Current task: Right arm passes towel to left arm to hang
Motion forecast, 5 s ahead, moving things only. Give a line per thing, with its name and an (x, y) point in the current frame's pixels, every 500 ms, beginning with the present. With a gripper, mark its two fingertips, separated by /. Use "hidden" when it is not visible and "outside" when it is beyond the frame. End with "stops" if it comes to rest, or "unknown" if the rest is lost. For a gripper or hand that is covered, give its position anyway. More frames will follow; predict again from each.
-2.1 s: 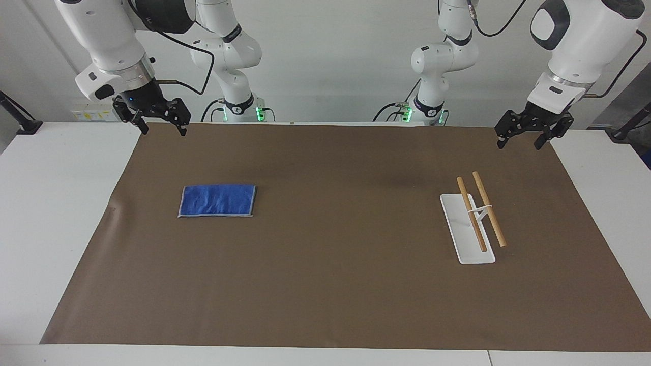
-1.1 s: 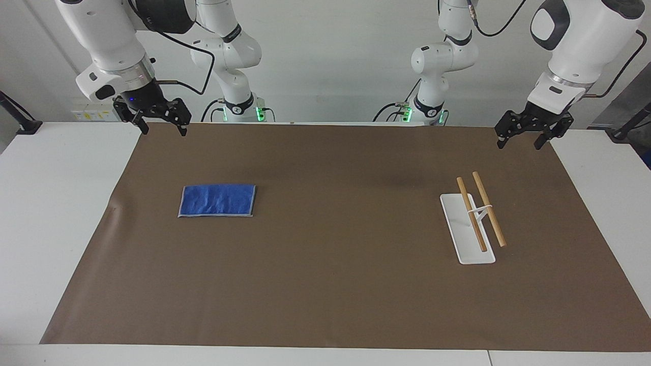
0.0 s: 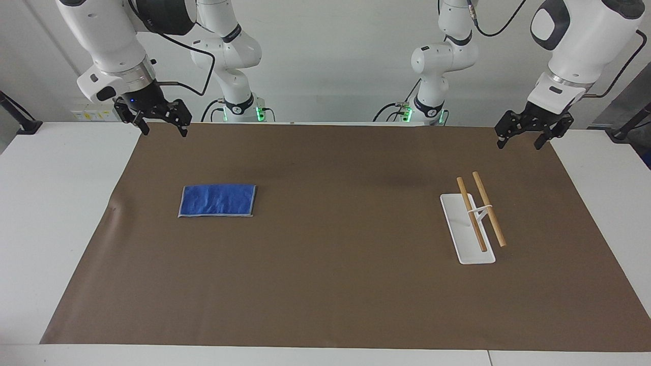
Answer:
blue towel: (218, 200) (218, 200) (218, 200) (218, 200) (218, 200) (218, 200) (218, 200) (218, 202) (219, 202) (214, 208) (239, 205)
robot's right gripper: (149, 133)/(184, 134) (148, 133)/(183, 134) (148, 133)/(183, 135) (155, 157)/(189, 158) (183, 195)/(212, 194) (191, 202)/(218, 200) (193, 204)/(219, 201) (205, 204)/(210, 204) (205, 203)/(207, 203) (214, 198)/(215, 198) (239, 195)/(240, 195)

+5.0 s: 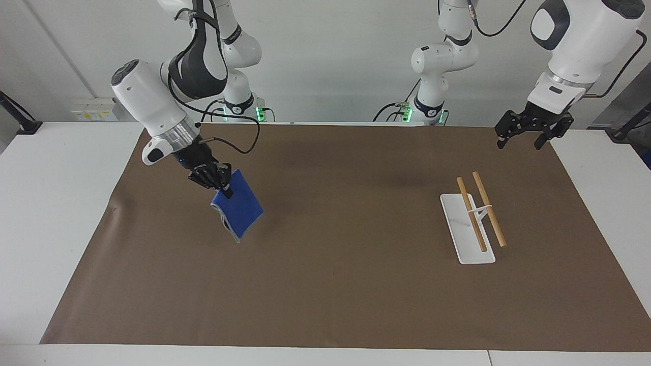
blue towel: (238, 205) (271, 196) (312, 193) (337, 190) (355, 184) (364, 183) (367, 181) (370, 183) (372, 184) (387, 197) (428, 212)
robot's left gripper: (502, 146)/(537, 146) (499, 146)/(534, 147) (458, 149)/(487, 144) (434, 156)/(446, 145) (415, 171)/(412, 159) (403, 185)/(397, 173) (394, 194)/(389, 182) (390, 195)/(387, 188) (390, 194)/(390, 194) (394, 195)/(394, 195) (446, 214)/(446, 213)
robot's right gripper: (238, 195)/(239, 195) (269, 190)/(270, 190) (309, 188)/(309, 189) (330, 186)/(330, 186) (344, 181)/(344, 181) (352, 181)/(352, 182) (356, 180)/(355, 180) (356, 180)/(355, 180) (356, 180)/(355, 181) (343, 187)/(341, 193) (314, 200)/(319, 203)

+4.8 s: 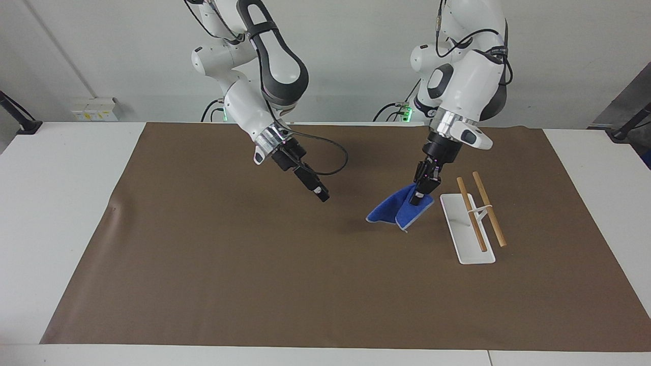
blue towel: (401, 207) (456, 217) (489, 203) (505, 195) (508, 204) (506, 214) (501, 214) (480, 210) (483, 216) (500, 213) (496, 215)
robot's left gripper: (413, 203)/(413, 202) (475, 216)/(475, 216) (515, 192)/(515, 192) (530, 187)/(530, 187) (524, 213)/(524, 212) (527, 220)/(527, 219) (503, 214)/(503, 214) (490, 208)/(490, 208) (518, 208)/(518, 207) (536, 199)/(535, 198) (532, 208)/(532, 207)
robot's right gripper: (327, 194)/(328, 199) (296, 208)/(307, 209) (250, 219)/(273, 218) (196, 203)/(226, 204) (153, 156)/(186, 159) (135, 126)/(167, 131) (136, 127)/(168, 132) stops

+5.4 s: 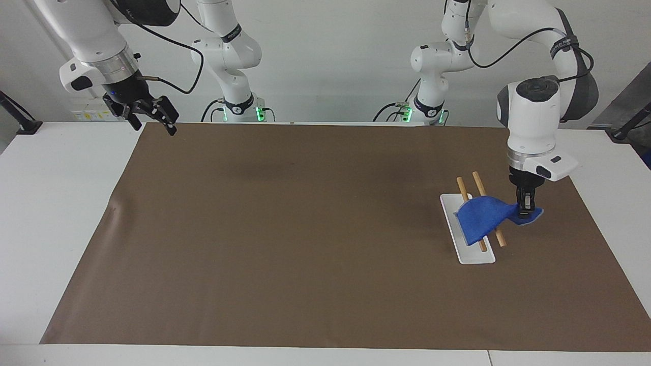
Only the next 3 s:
robot's left gripper: (523, 219)/(523, 218) (535, 225)/(533, 216) (552, 230)/(541, 208) (549, 212)/(541, 190) (528, 178)/(542, 160) (514, 155)/(546, 150) (509, 146)/(545, 144)

